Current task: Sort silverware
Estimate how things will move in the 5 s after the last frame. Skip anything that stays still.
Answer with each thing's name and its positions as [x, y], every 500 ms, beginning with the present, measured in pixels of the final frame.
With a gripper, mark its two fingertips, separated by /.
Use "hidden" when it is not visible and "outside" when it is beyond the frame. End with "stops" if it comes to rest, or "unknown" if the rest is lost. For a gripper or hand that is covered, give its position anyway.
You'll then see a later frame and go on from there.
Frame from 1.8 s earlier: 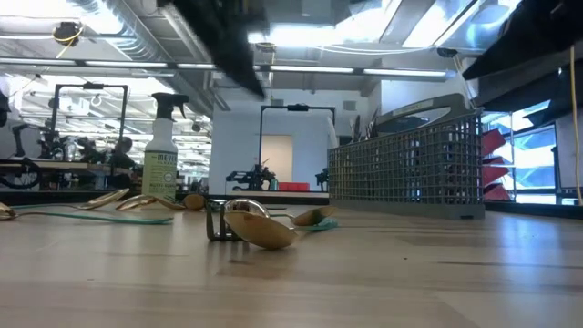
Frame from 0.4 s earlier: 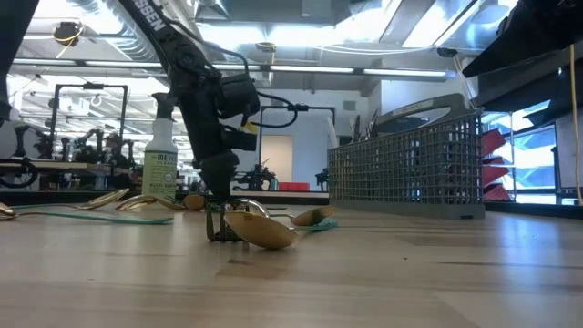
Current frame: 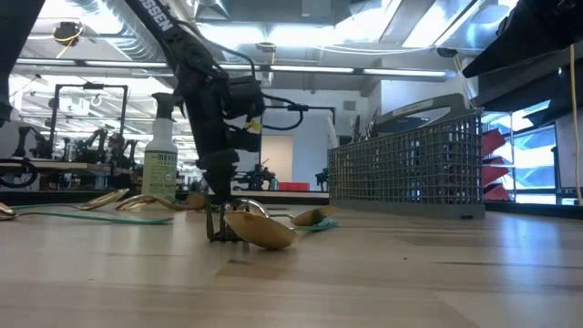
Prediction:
dark metal fork: [228, 205] [269, 168] [310, 104] [347, 72] [361, 100] [366, 132] [372, 153] stops
gold utensil with green handle: [166, 204] [188, 179] [202, 196] [214, 204] [219, 207] stops
robot's left gripper: [226, 210]/[226, 210] [266, 168]/[266, 168] [302, 108]/[302, 108] [338, 51]/[338, 52] [355, 94]/[355, 94] [361, 115]/[360, 116] [366, 113]/[361, 117] [341, 81]/[337, 87] [273, 132]/[273, 132] [298, 151]/[302, 152] [300, 183]/[308, 183]
robot's right gripper: [465, 75]/[465, 75] [465, 75]/[465, 75] [465, 75]/[465, 75] [465, 75]/[465, 75] [466, 77]/[466, 77] [467, 79]/[467, 79] [476, 107]/[476, 107] stops

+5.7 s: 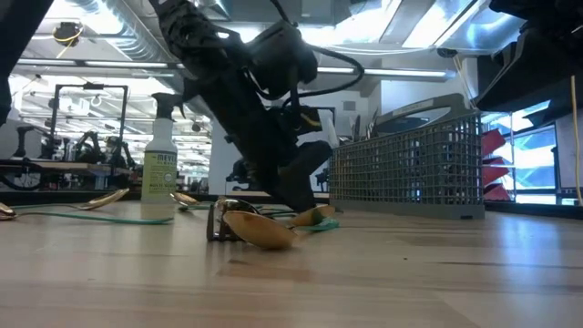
metal table knife: [302, 213] [328, 162] [352, 50] [368, 59] [382, 98] [371, 134] [367, 155] stops
robot's left gripper: [304, 215]/[311, 217] [355, 154]/[356, 154] [373, 18]/[373, 18] [375, 65]/[375, 65] [388, 85]/[388, 85] [381, 95]/[387, 92] [371, 54]/[381, 50] [327, 32]/[338, 30] [238, 103]/[245, 104] [255, 166]/[257, 168] [245, 203]/[246, 207]

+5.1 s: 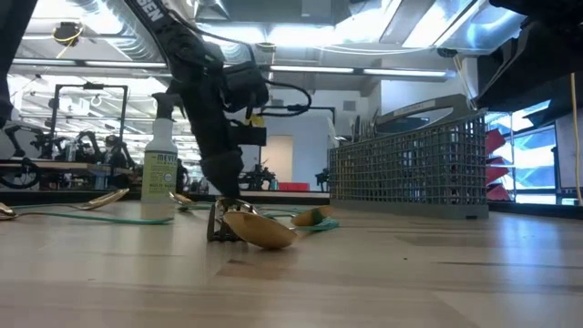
gold spoon with green handle: [207, 203] [203, 202] [240, 203] [288, 205] [297, 205] stops
slender metal utensil: [244, 209] [240, 208] [280, 159] [331, 97] [354, 53] [363, 96] [364, 125] [363, 148] [363, 153] stops
robot's left gripper: [237, 206]/[237, 210] [232, 208]/[232, 208] [282, 151]/[282, 151] [323, 92]/[323, 92] [349, 39]/[349, 39] [355, 94]/[355, 94] [350, 115]/[349, 116] [360, 107]/[353, 115] [329, 60]/[327, 71] [293, 132]/[295, 141] [248, 144]/[252, 151]
robot's right gripper: [481, 104]/[481, 104] [481, 104]/[481, 104] [481, 104]/[481, 104] [482, 104]/[482, 104] [482, 104]/[482, 104] [487, 106]/[487, 106] [483, 105]/[483, 105] [483, 105]/[483, 105] [483, 105]/[483, 105] [462, 83]/[462, 83] [397, 51]/[396, 53]

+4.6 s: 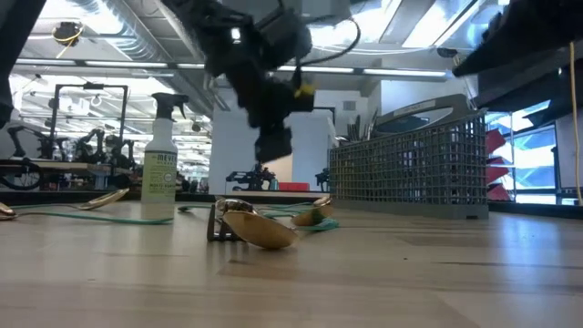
gold spoon with green handle: [278, 229] [278, 229] [278, 229] [278, 229] [278, 229] [278, 229] [278, 229] [275, 229] [269, 228] [263, 228] [279, 211]
robot's left gripper: [286, 145]/[287, 155] [244, 142]/[248, 147] [200, 147]/[195, 144] [170, 136]/[159, 133] [149, 132]/[136, 127] [150, 131]/[138, 125] [157, 131]/[147, 127] [156, 138]/[145, 135] [153, 143]/[143, 140] [150, 151]/[140, 149] [150, 151]/[140, 148]
robot's right gripper: [454, 71]/[454, 71] [376, 68]/[375, 70] [286, 101]/[277, 103] [306, 174]/[279, 164] [320, 215]/[298, 210] [309, 195]/[289, 191] [327, 170]/[307, 168] [303, 205]/[284, 201] [289, 226]/[268, 223] [295, 229]/[282, 228] [303, 229]/[302, 229]

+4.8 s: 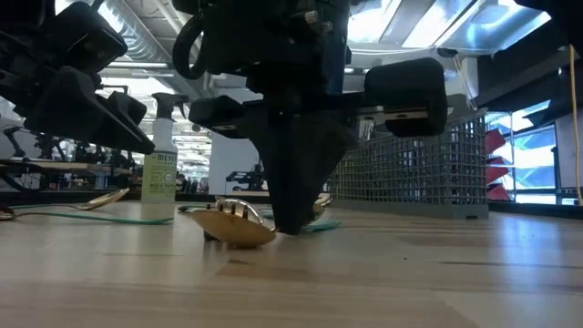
gold spoon with green handle: [260, 228] [320, 184] [399, 129] [380, 77] [392, 61] [405, 45] [403, 56] [391, 87] [398, 83] [441, 60] [447, 77]
robot's right gripper: [291, 229]/[290, 229] [371, 173]/[371, 173] [446, 139]/[446, 139] [409, 93]/[409, 93] [382, 8]/[382, 8] [402, 27]/[402, 27] [408, 60]/[408, 60] [376, 90]/[376, 90] [396, 70]/[396, 70] [439, 53]/[439, 53] [445, 70]/[445, 70]

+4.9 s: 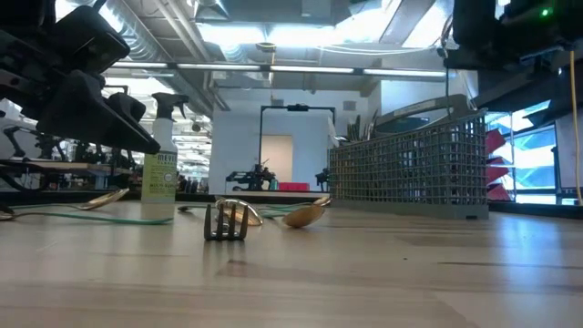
gold spoon with green handle: [447, 75] [445, 87] [455, 146] [454, 162] stops
gold spoon with green handle: [294, 216] [294, 216] [294, 216] [294, 216] [294, 216] [294, 216] [294, 216] [294, 216] [295, 216] [296, 216] [291, 201]
robot's right gripper: [445, 65]/[445, 65] [443, 78]/[444, 78] [436, 74]/[450, 82] [433, 44]/[449, 52] [328, 16]/[330, 20] [304, 142]/[284, 127] [306, 172]/[286, 165] [292, 196]/[273, 190] [292, 214]/[272, 209] [293, 223]/[281, 220] [308, 221]/[308, 221]

